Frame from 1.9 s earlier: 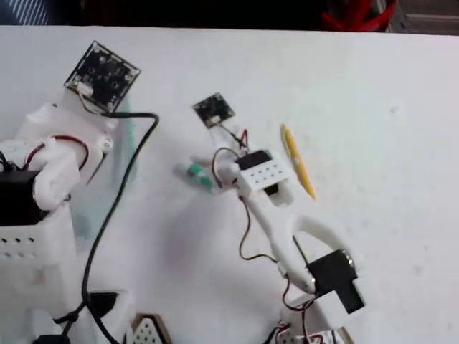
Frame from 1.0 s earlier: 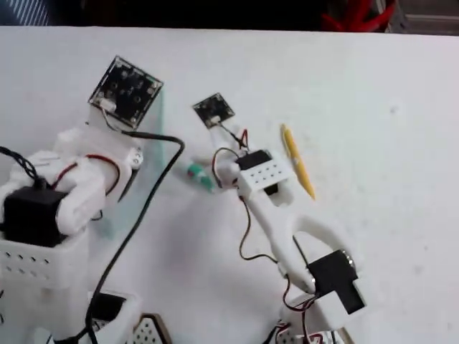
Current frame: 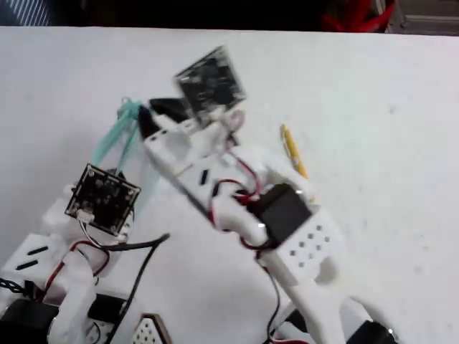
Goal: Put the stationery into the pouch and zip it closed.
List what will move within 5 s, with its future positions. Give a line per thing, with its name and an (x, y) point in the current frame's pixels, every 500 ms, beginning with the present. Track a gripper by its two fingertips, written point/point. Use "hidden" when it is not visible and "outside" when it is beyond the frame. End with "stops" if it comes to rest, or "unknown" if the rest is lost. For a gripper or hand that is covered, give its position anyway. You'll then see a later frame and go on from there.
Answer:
left gripper: (110, 169)/(121, 172) (108, 170)/(128, 177) (99, 175)/(153, 197) (79, 188)/(141, 201) (87, 179)/(147, 183) (89, 170)/(142, 169) (89, 168)/(140, 162) (88, 169)/(142, 159) (88, 170)/(144, 157) stops
right gripper: (141, 105)/(150, 100) (116, 128)/(127, 120) (117, 128)/(128, 119) (122, 123)/(133, 114) (124, 121)/(135, 112) (126, 120)/(137, 110) (145, 128)/(159, 118) (176, 144)/(194, 132) (207, 160)/(228, 146) (215, 161)/(232, 150) (218, 158)/(228, 151)

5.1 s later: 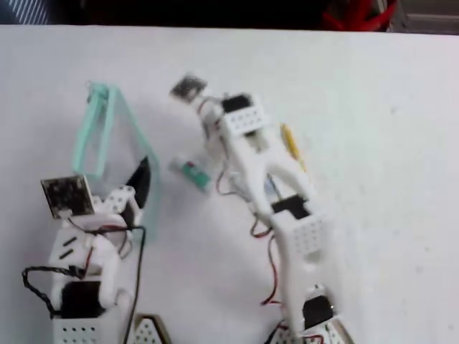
pale pink pen: (231, 168) (209, 72) (79, 106) (72, 75) (101, 109) hidden hidden hidden hidden hidden hidden
left gripper: (87, 171)/(147, 156) (97, 176)/(160, 166) (98, 177)/(161, 168) (99, 177)/(161, 168) (100, 177)/(160, 168) (100, 177)/(160, 168) (98, 177)/(160, 168) (95, 176)/(158, 166) stops
right gripper: (219, 158)/(227, 151) (191, 65)/(205, 56) (39, 94)/(62, 75) (47, 65)/(66, 54) (82, 99)/(100, 89) (114, 125)/(138, 110) (161, 147)/(189, 130) (184, 166)/(209, 149) (180, 176)/(203, 162) (179, 178)/(200, 163) (180, 177)/(196, 166)

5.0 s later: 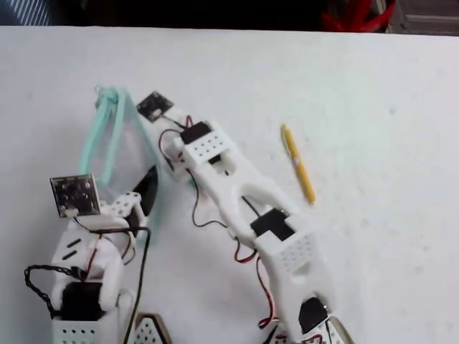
translucent pouch with teal zipper: (121, 159) (121, 159) (121, 159) (125, 160) (127, 162) (128, 163) (131, 162) (136, 164) (136, 164) (133, 166) (133, 178)
green and white glue stick: (191, 176) (203, 183) (223, 178) (189, 98) (124, 123) (99, 131) (103, 123) (125, 131) hidden hidden hidden
left gripper: (93, 175)/(156, 165) (93, 175)/(156, 165) (93, 175)/(156, 165) (99, 176)/(164, 169) (102, 177)/(159, 170) (103, 176)/(156, 170) (104, 175)/(154, 172) (109, 181)/(154, 178) (104, 176)/(151, 175) (98, 179)/(141, 166) (102, 158)/(140, 148)
right gripper: (180, 177)/(196, 166) (193, 181)/(206, 172) (213, 174)/(227, 167) (176, 102)/(195, 90) (104, 123)/(125, 105) (76, 129)/(97, 109) (82, 122)/(103, 103) (111, 132)/(131, 118) (122, 133)/(151, 115) (208, 87)/(239, 74) (245, 145)/(275, 136)

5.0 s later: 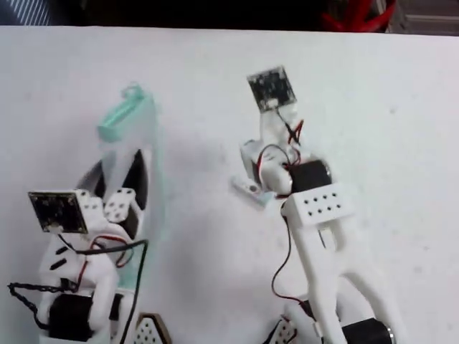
translucent pouch with teal zipper: (133, 178) (174, 159) (184, 136) (222, 107) (228, 120) (203, 145) (191, 154) (187, 151) (183, 149) (179, 146) (179, 146)
left gripper: (102, 158)/(140, 148) (141, 134)/(179, 130) (158, 97)/(194, 94) (220, 61)/(244, 67) (229, 79)/(250, 85) (179, 130)/(218, 135) (153, 156)/(201, 158) (149, 155)/(195, 157) (144, 155)/(188, 156) (140, 155)/(182, 156) (140, 155)/(182, 156)
right gripper: (245, 145)/(275, 136) (253, 153)/(280, 144) (254, 152)/(281, 144) (257, 151)/(285, 144) (265, 145)/(293, 140) (265, 145)/(293, 140) (265, 145)/(293, 140) (257, 161)/(282, 153) (248, 177)/(271, 166) (239, 193)/(260, 179) (239, 193)/(259, 180)

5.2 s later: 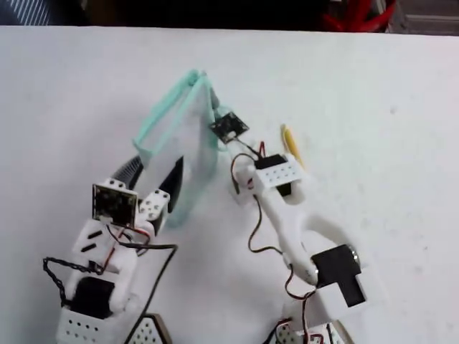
small pale blue eraser: hidden hidden hidden hidden (259, 121) (219, 116) (179, 110) (159, 113) hidden hidden hidden
left gripper: (140, 155)/(182, 156) (140, 155)/(182, 156) (140, 155)/(182, 156) (140, 155)/(182, 156) (141, 155)/(182, 156) (144, 156)/(184, 158) (147, 157)/(187, 159) (150, 158)/(190, 161) stops
right gripper: (240, 193)/(259, 180) (243, 193)/(257, 182) (243, 192)/(254, 183) (248, 149)/(263, 139) (245, 114)/(263, 104) (206, 111)/(224, 102) (167, 109)/(185, 100) (148, 115)/(166, 105) (162, 125)/(191, 105) (232, 103)/(271, 89) (276, 111)/(311, 105)

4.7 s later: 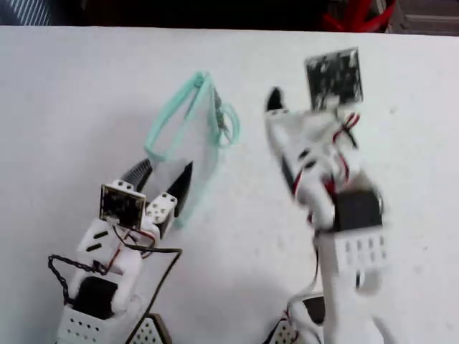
translucent pouch with teal zipper: (184, 148) (184, 148) (184, 148) (184, 148) (185, 148) (201, 157) (201, 159) (200, 157) (198, 155) stops
yellow pen: hidden hidden (299, 164) (307, 152) (278, 112) (223, 84) (191, 79) (185, 72) (193, 112) (196, 130) (201, 126)
left gripper: (149, 158)/(192, 161) (149, 158)/(192, 161) (149, 158)/(192, 161) (149, 158)/(192, 161) (150, 160)/(193, 162) (170, 165)/(208, 174) (170, 166)/(210, 175) (168, 165)/(207, 173) (165, 164)/(205, 172) stops
right gripper: (275, 87)/(315, 82) (276, 126)/(308, 121) (283, 151)/(302, 147) (298, 134)/(309, 132) (262, 91)/(278, 85) (205, 52)/(227, 46) (176, 47)/(194, 42) (170, 45)/(186, 39) (182, 90)/(197, 85) (186, 114)/(201, 110) (190, 107)/(204, 102)

